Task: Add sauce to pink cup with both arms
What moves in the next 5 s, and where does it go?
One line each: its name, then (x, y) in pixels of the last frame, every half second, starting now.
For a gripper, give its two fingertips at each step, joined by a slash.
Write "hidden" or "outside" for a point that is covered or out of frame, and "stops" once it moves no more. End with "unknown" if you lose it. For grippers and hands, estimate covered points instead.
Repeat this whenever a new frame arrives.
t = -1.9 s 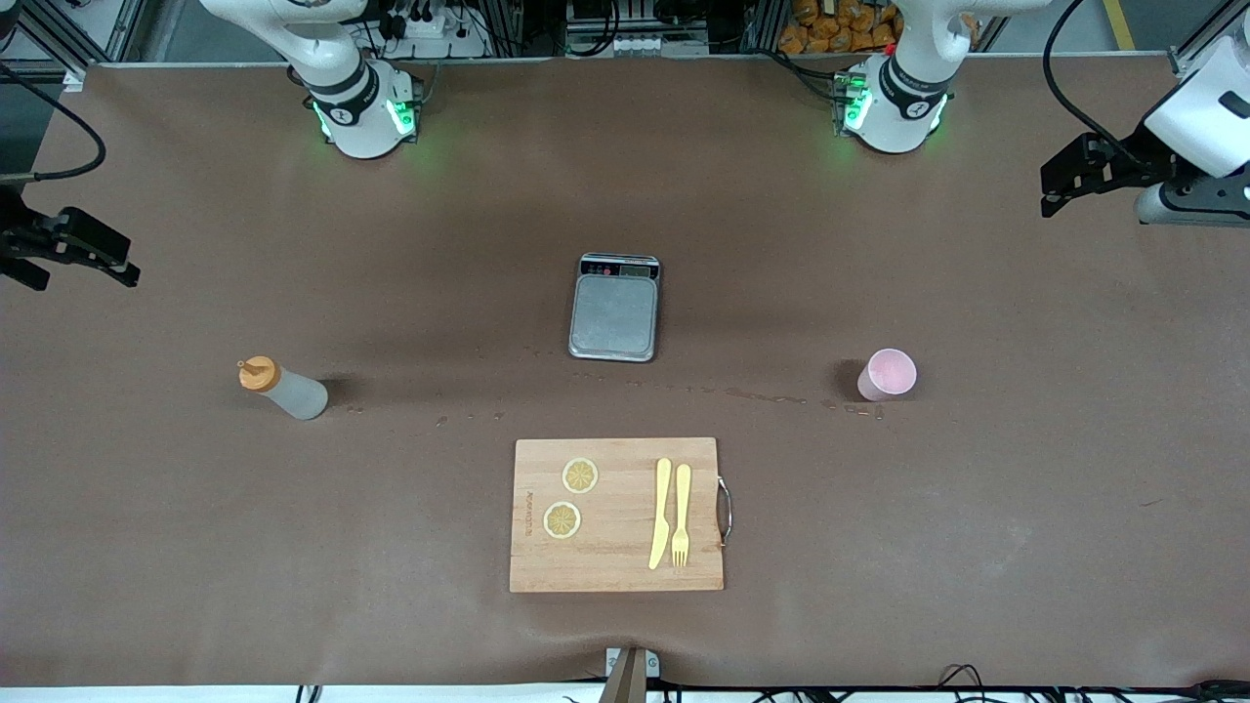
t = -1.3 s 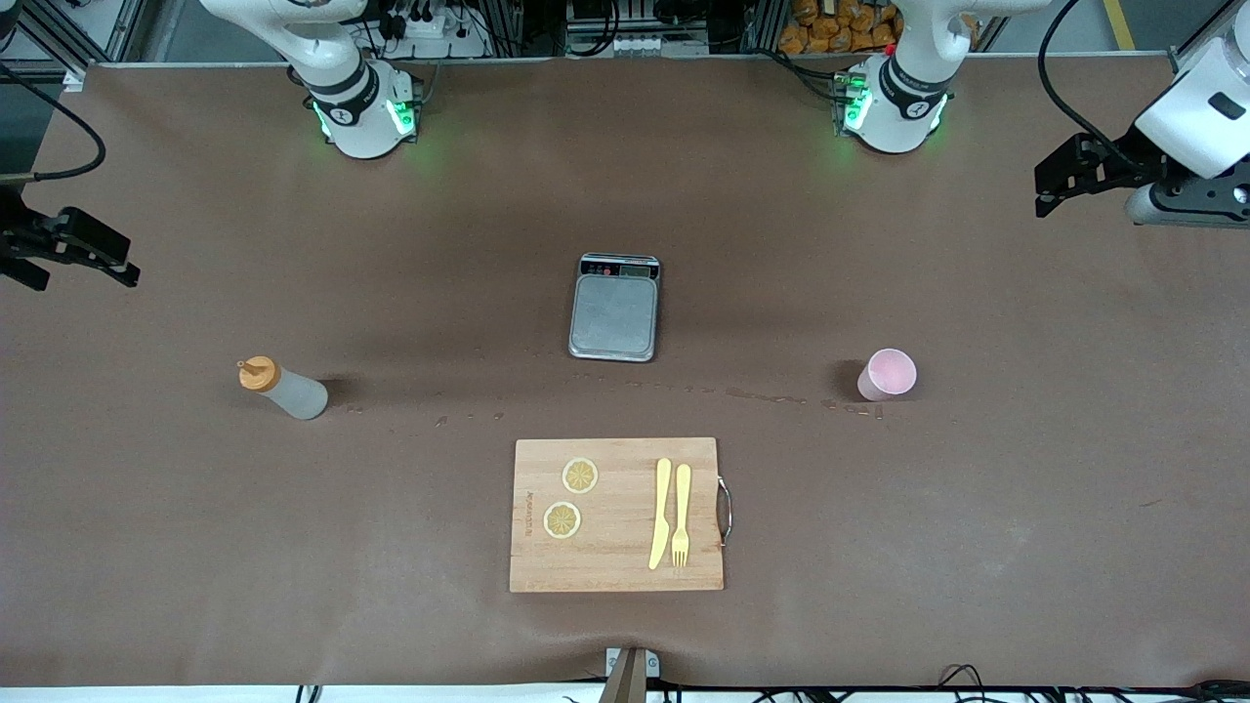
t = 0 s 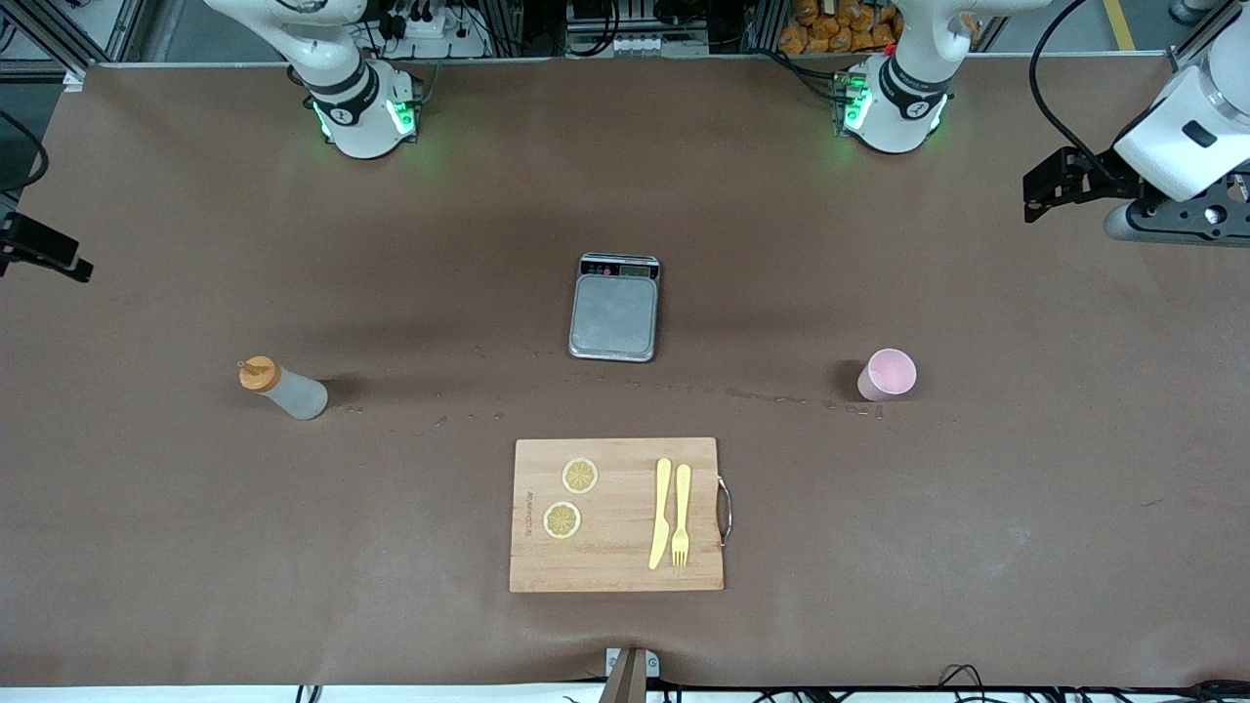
robot's left gripper: (1030, 216)/(1116, 221) (1024, 218)/(1108, 223) (1026, 218)/(1111, 223) (1017, 227)/(1099, 233) (991, 275)/(1067, 281) (972, 289)/(1044, 295) (957, 300)/(1024, 305) (951, 315)/(1015, 319) (935, 335)/(995, 338) (907, 359)/(962, 362) (893, 370)/(946, 372)
robot's right gripper: (9, 270)/(89, 274) outside/(52, 279) (23, 265)/(62, 299) (93, 279)/(108, 332) (132, 285)/(131, 339) (186, 313)/(178, 365) (228, 344)/(213, 395) (260, 361)/(247, 412) (273, 364)/(261, 415) (289, 370)/(278, 421) (298, 374)/(290, 415)

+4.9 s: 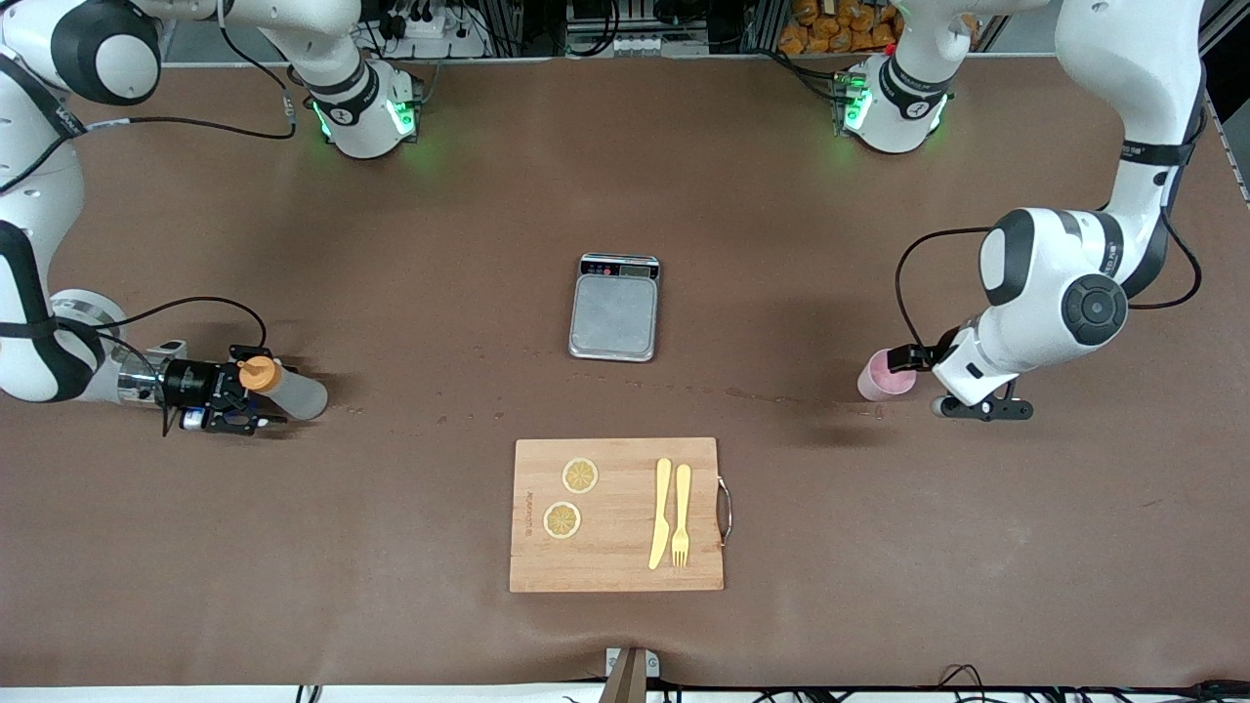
squeeze bottle with orange cap: (285, 389) (287, 391) (289, 398) (292, 406) (301, 412) (327, 411) (354, 409) (378, 407) (384, 405) (402, 400) (425, 394)
pink cup: (887, 375) (887, 375) (887, 375) (898, 378) (901, 376) (877, 362) (844, 359) (790, 348) (677, 327) (609, 322) (597, 323)
robot's left gripper: (894, 368)/(947, 370) (885, 372)/(936, 374) (891, 374)/(910, 374) (910, 381)/(911, 381) (926, 377)/(928, 377) (895, 364)/(897, 364) (869, 363)/(871, 363) (807, 346)/(809, 346) (697, 321)/(699, 320) (621, 317)/(623, 316) (615, 319)/(617, 318)
robot's right gripper: (295, 372)/(285, 418) (303, 378)/(297, 408) (303, 387)/(298, 413) (304, 394)/(301, 422) (314, 399)/(312, 428) (338, 398)/(336, 428) (352, 394)/(350, 424) (388, 393)/(387, 422) (384, 393)/(382, 421) (401, 386)/(401, 414) (418, 379)/(417, 406)

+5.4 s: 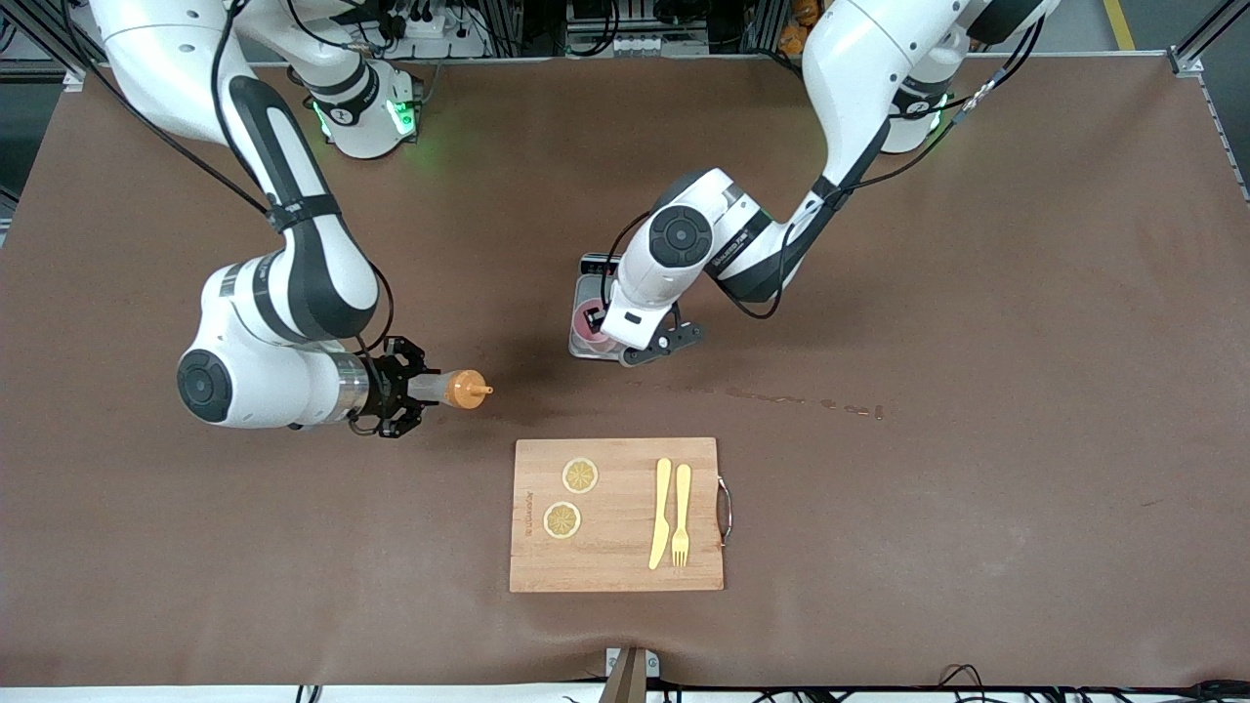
squeeze bottle with orange cap: (445, 389) (469, 369) (498, 343) (498, 319) (483, 315) (485, 309) (488, 304) (490, 309) (495, 313) (507, 309) (488, 320)
robot's left gripper: (601, 327)/(630, 316) (612, 328)/(664, 308) (693, 339)/(749, 316) (798, 350)/(860, 330) (924, 317)/(997, 312) (1013, 240)/(1094, 244) (1022, 219)/(1108, 224) (1022, 217)/(1109, 222) (1008, 214)/(1095, 221) stops
robot's right gripper: (435, 373)/(433, 400) (455, 354)/(454, 382) (483, 328)/(481, 353) (468, 303)/(466, 327) (447, 296)/(444, 321) (456, 285)/(452, 310) (465, 288)/(461, 312) (475, 291)/(472, 314) (479, 299)/(476, 323) (487, 296)/(484, 319) (474, 300)/(470, 325)

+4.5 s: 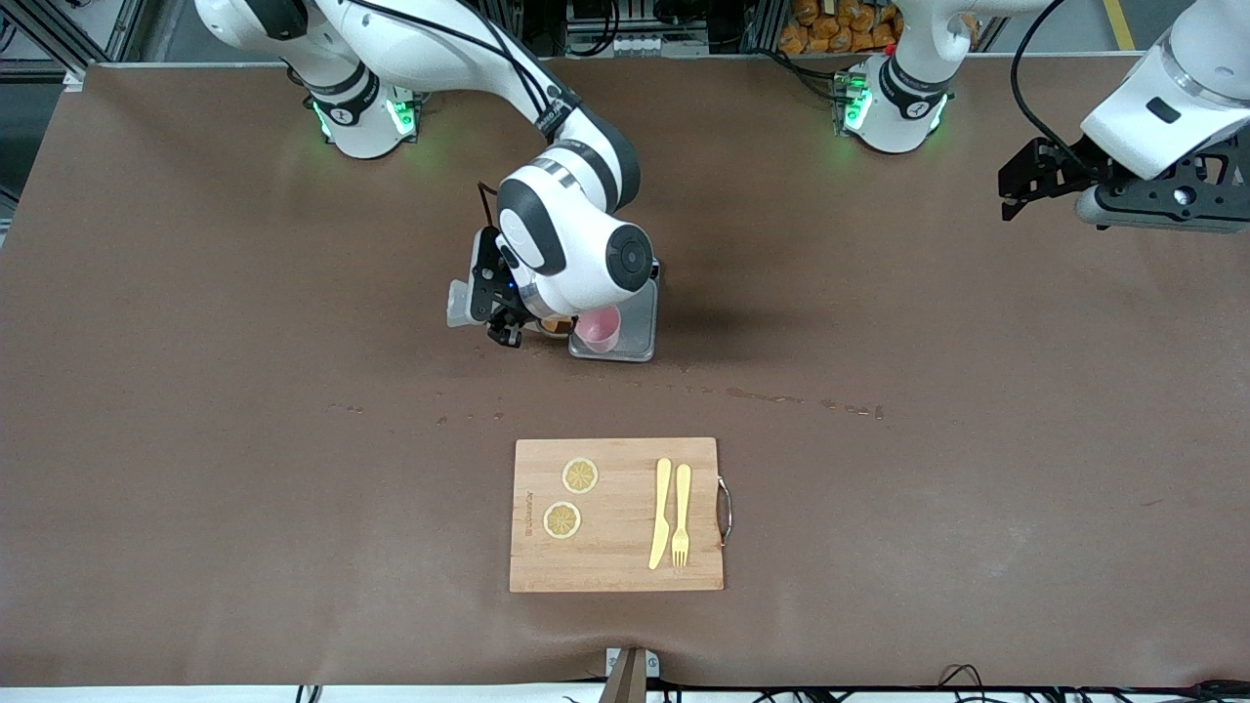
squeeze bottle with orange cap: (508, 309) (490, 319) (472, 330) (371, 334) (256, 335) (223, 336) (223, 340) (246, 345) stops
robot's right gripper: (487, 296)/(484, 319) (476, 299)/(473, 324) (448, 311)/(445, 338) (366, 321)/(366, 350) (254, 322)/(259, 350) (219, 323)/(224, 348) (234, 329)/(237, 351) (260, 336)/(262, 356) (228, 332)/(231, 378) (150, 320)/(153, 368) (138, 325)/(155, 370)

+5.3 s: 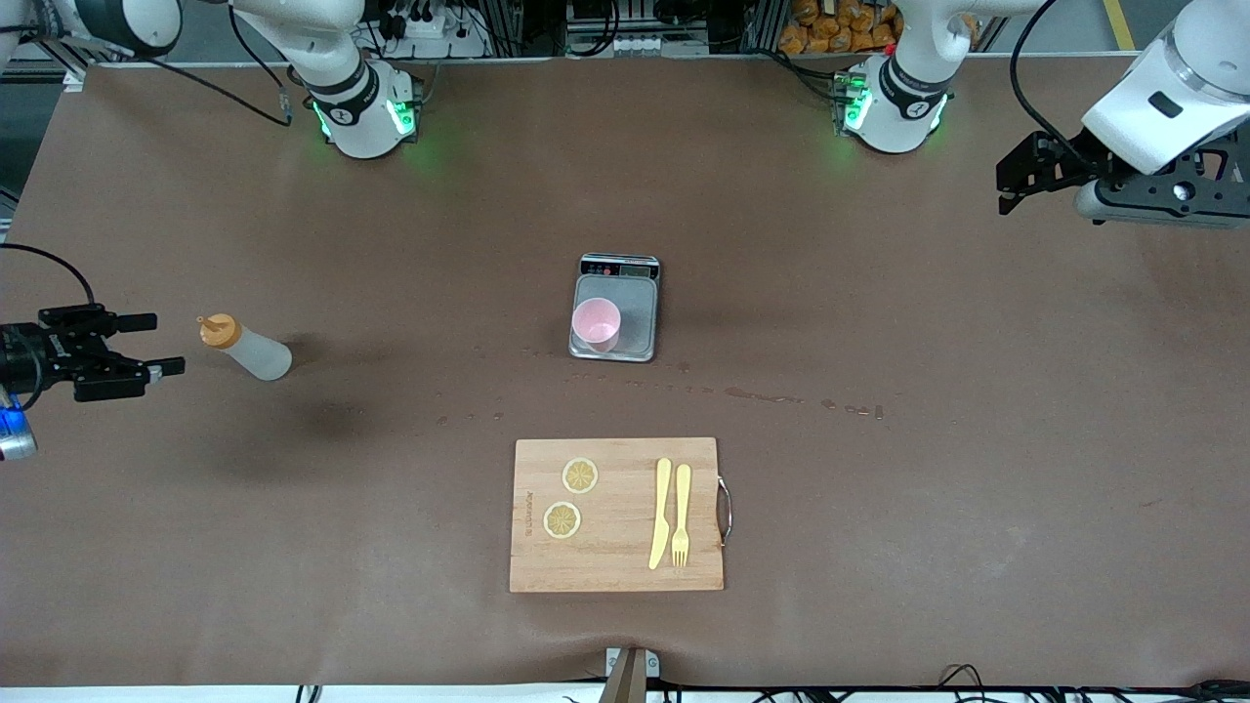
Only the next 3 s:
robot's right gripper: (158, 322)/(183, 363) (142, 301)/(179, 338) (129, 244)/(195, 273) (81, 252)/(155, 267) (100, 277)/(174, 290) (70, 288)/(146, 302) (50, 291)/(130, 299)

